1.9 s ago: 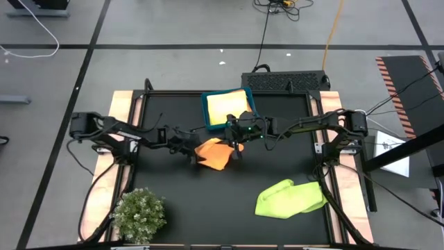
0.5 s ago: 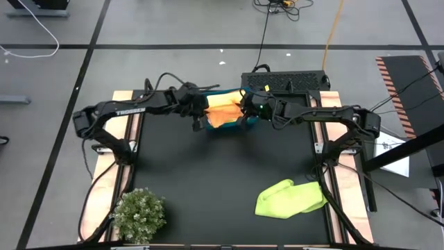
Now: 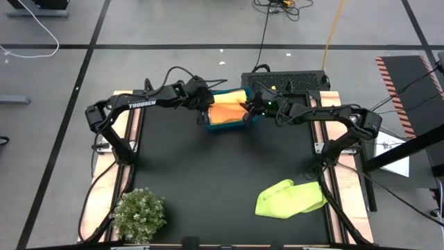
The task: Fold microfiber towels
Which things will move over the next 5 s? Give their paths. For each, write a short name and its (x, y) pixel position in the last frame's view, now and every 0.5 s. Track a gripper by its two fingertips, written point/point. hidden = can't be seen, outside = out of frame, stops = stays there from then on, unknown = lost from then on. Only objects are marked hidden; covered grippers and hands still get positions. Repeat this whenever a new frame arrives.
orange microfiber towel: (227, 112) (226, 115) (227, 116) (228, 114) (227, 110) (227, 108) (225, 103) stops
left gripper: (212, 108)/(212, 106) (210, 115)/(210, 112) (212, 115)/(212, 112) (213, 110)/(213, 108) (209, 110)/(210, 106) (210, 106)/(213, 101) (208, 103)/(212, 97) (211, 126)/(212, 121) (211, 149)/(211, 144) (209, 163)/(209, 157) (207, 170)/(208, 164)
right gripper: (240, 105)/(240, 103) (239, 110)/(239, 108) (240, 110)/(240, 108) (242, 108)/(242, 106) (243, 106)/(243, 104) (243, 106)/(243, 104) (245, 107)/(243, 100) (251, 135)/(252, 129) (263, 172)/(263, 164) (276, 182)/(274, 174) (278, 181)/(276, 177)

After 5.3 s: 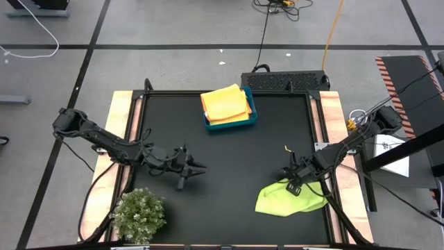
lime green microfiber towel: (289, 198) (269, 183) (239, 158) (240, 164) (242, 170) (241, 169) (241, 169) (235, 174) (230, 178) stops
left gripper: (205, 173)/(207, 167) (209, 166)/(210, 160) (221, 159)/(220, 151) (226, 166)/(225, 158) (232, 172)/(231, 165) (228, 167)/(227, 165) (226, 167)/(226, 165) (215, 165)/(215, 163) (207, 164)/(207, 163) (210, 170)/(210, 168) (211, 170)/(211, 169)
right gripper: (277, 180)/(276, 178) (268, 163)/(268, 161) (250, 145)/(250, 143) (248, 149)/(248, 147) (247, 152)/(247, 150) (247, 152)/(247, 150) (248, 153)/(248, 151) (257, 166)/(257, 160) (261, 176)/(262, 169) (251, 180)/(251, 173) (243, 185)/(244, 178)

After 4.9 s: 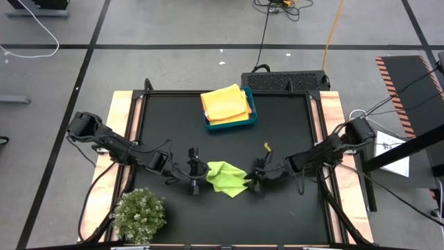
lime green microfiber towel: (228, 178) (228, 178) (228, 180) (226, 182) (224, 178) (222, 172) (216, 196) (218, 197) (219, 188) (212, 183) (209, 181)
left gripper: (211, 170)/(211, 169) (211, 170)/(211, 168) (205, 170)/(205, 169) (194, 172)/(194, 171) (188, 174)/(188, 172) (183, 176)/(183, 174) (176, 182)/(176, 180) (185, 179)/(185, 177) (189, 167)/(189, 165) (186, 160)/(186, 158) (185, 158)/(185, 156)
right gripper: (243, 185)/(243, 178) (244, 184)/(245, 180) (251, 181)/(251, 178) (261, 176)/(262, 174) (262, 174)/(262, 172) (260, 173)/(260, 171) (261, 182)/(262, 180) (259, 179)/(259, 177) (254, 169)/(254, 166) (248, 180)/(247, 173) (228, 197)/(227, 189)

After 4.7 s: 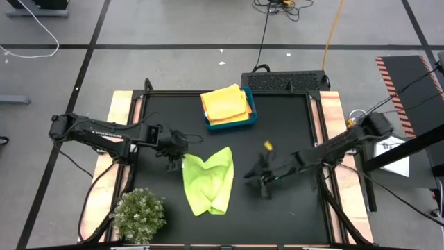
lime green microfiber towel: (209, 181) (209, 181) (209, 181) (210, 181) (210, 178) (214, 178) (218, 178) (220, 179) stops
left gripper: (185, 158)/(185, 156) (185, 158)/(186, 155) (186, 157)/(187, 155) (187, 157)/(187, 155) (187, 157)/(187, 155) (187, 159)/(187, 156) (188, 161)/(187, 158) (189, 165)/(189, 161) (190, 174)/(193, 166) (192, 180)/(195, 171) (192, 179)/(193, 172)
right gripper: (245, 184)/(243, 176) (220, 203)/(219, 196) (213, 212)/(212, 208) (214, 210)/(214, 208) (225, 201)/(225, 199) (235, 196)/(233, 190) (244, 190)/(241, 181) (243, 177)/(241, 167) (229, 153)/(229, 147) (222, 150)/(225, 143) (223, 147)/(225, 142)

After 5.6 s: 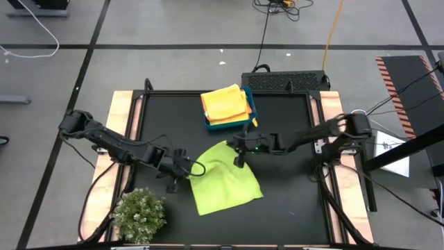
lime green microfiber towel: (224, 180) (227, 172) (228, 165) (229, 166) (231, 172) (231, 169) (231, 165) (231, 167) (232, 171) stops
left gripper: (190, 176)/(191, 174) (194, 159)/(195, 157) (196, 147)/(196, 144) (197, 150)/(197, 148) (200, 167)/(200, 165) (201, 160)/(201, 158) (200, 148)/(200, 146) (200, 151)/(200, 149) (204, 169)/(204, 167) (201, 177)/(201, 175) (200, 181)/(200, 179)
right gripper: (226, 144)/(226, 142) (237, 142)/(237, 140) (248, 141)/(248, 139) (254, 147)/(254, 145) (257, 160)/(257, 158) (259, 154)/(259, 152) (260, 145)/(260, 143) (260, 149)/(260, 147) (260, 162)/(260, 160) (260, 173)/(260, 172) (261, 180)/(261, 177)

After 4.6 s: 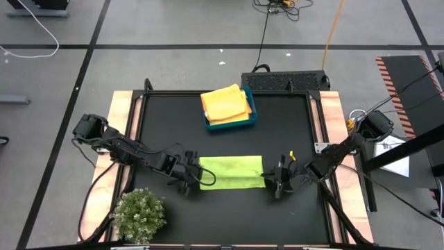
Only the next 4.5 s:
left gripper: (201, 178)/(201, 176) (200, 182)/(200, 180) (199, 186)/(200, 183) (207, 182)/(208, 177) (222, 178)/(222, 172) (228, 174)/(229, 166) (230, 169)/(230, 159) (230, 172)/(230, 162) stops
right gripper: (260, 176)/(260, 174) (261, 181)/(261, 177) (262, 186)/(262, 180) (260, 179)/(261, 172) (255, 170)/(257, 163) (251, 163)/(254, 157) (248, 156)/(251, 150) (248, 152)/(250, 146) (247, 147)/(250, 142) (246, 147)/(249, 142)

